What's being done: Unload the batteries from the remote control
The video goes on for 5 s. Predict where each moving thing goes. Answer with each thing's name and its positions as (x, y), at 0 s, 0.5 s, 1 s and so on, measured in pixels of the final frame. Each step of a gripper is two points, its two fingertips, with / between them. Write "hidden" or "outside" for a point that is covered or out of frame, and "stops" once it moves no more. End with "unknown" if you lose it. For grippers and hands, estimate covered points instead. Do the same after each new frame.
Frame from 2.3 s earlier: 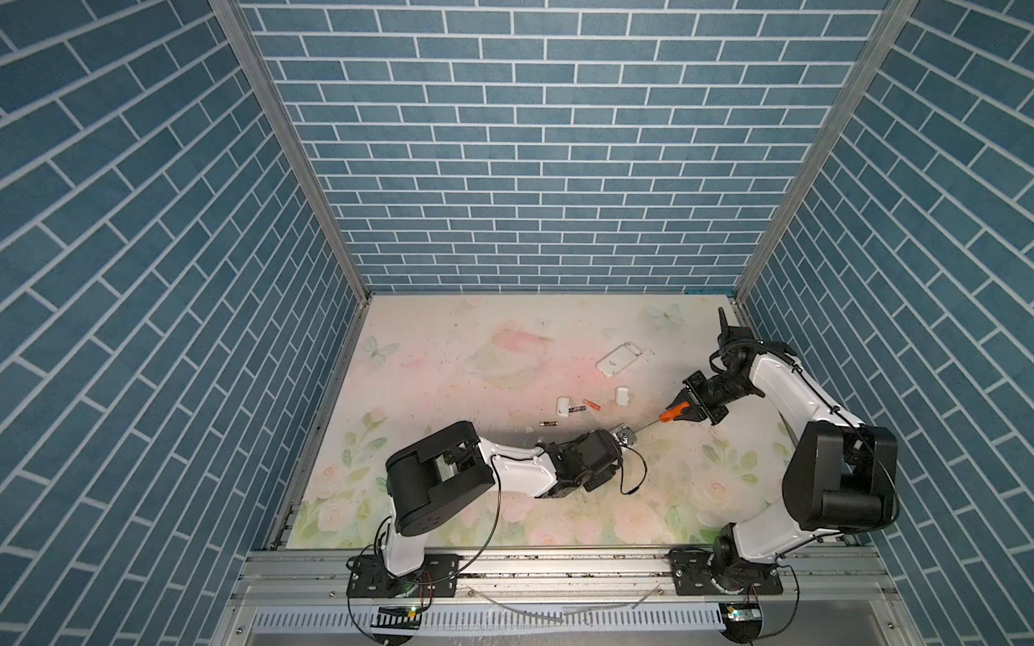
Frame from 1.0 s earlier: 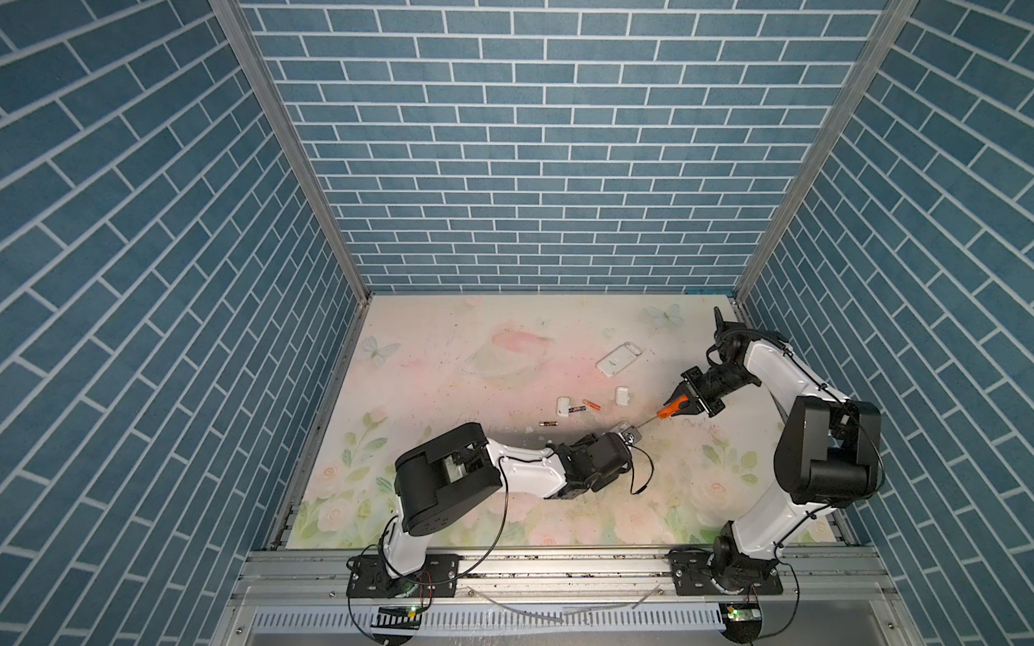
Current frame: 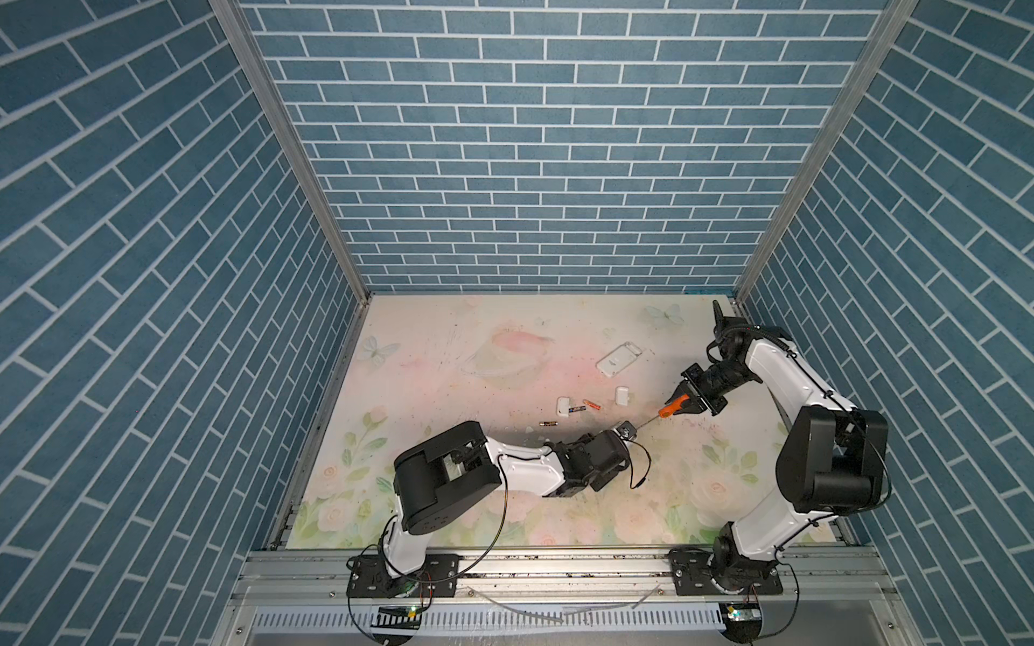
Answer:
orange-handled screwdriver: (662, 412) (664, 413) (669, 404) (705, 403) (709, 399) (702, 389) (695, 378) (691, 386) (691, 396) (687, 404) (687, 404)
small black battery: hidden (637, 449) (654, 453) (667, 455) (677, 455) (683, 456) (689, 457) stops
robot's left gripper: (593, 447)/(608, 466) (593, 447)/(608, 466) (592, 448)/(608, 465) (586, 450)/(604, 468) (566, 462)/(588, 480) (551, 431)/(578, 445) (539, 417)/(567, 428) (537, 416)/(565, 426) (532, 417)/(560, 427) (520, 406)/(549, 414) (488, 391)/(521, 395)
robot's right gripper: (667, 405)/(673, 413) (669, 404)/(676, 413) (674, 396)/(681, 404) (714, 388)/(721, 396) (719, 397)/(727, 405) (707, 362)/(710, 370) (700, 372)/(702, 380) (697, 382)/(702, 395) (694, 395)/(702, 411) (691, 402)/(711, 432) (701, 400)/(729, 431)

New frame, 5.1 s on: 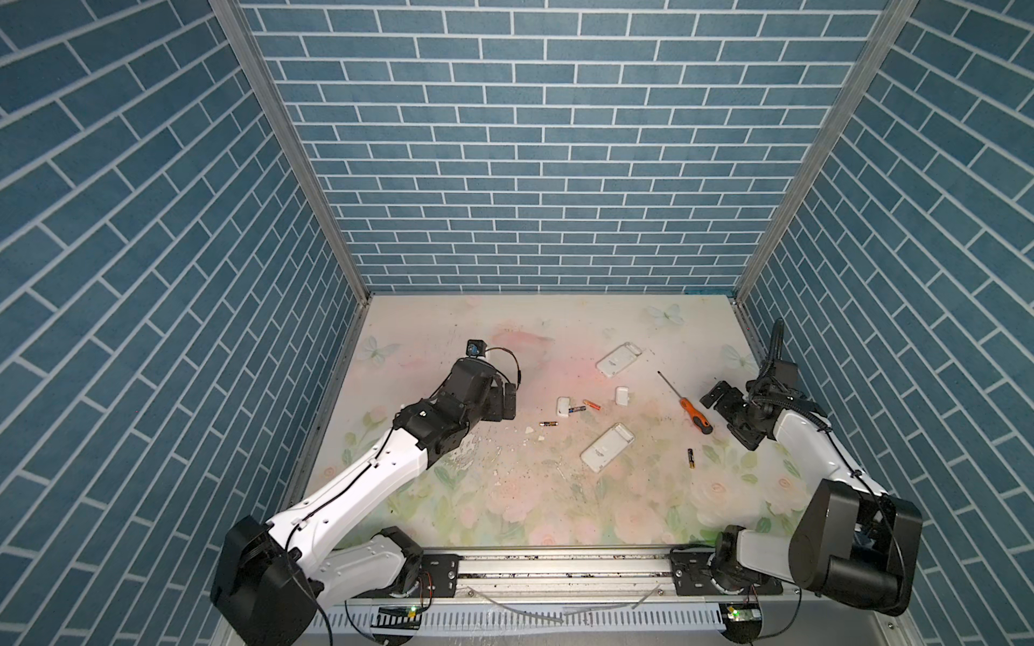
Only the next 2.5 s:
robot's left gripper: (471, 387)/(513, 389) (408, 383)/(454, 377) (378, 393)/(419, 386) (394, 393)/(434, 389) (401, 378)/(441, 377) (402, 378)/(442, 377)
robot's right gripper: (702, 400)/(731, 430) (709, 396)/(742, 420) (715, 387)/(755, 404) (699, 386)/(739, 396) (690, 381)/(729, 388) (690, 381)/(729, 388)

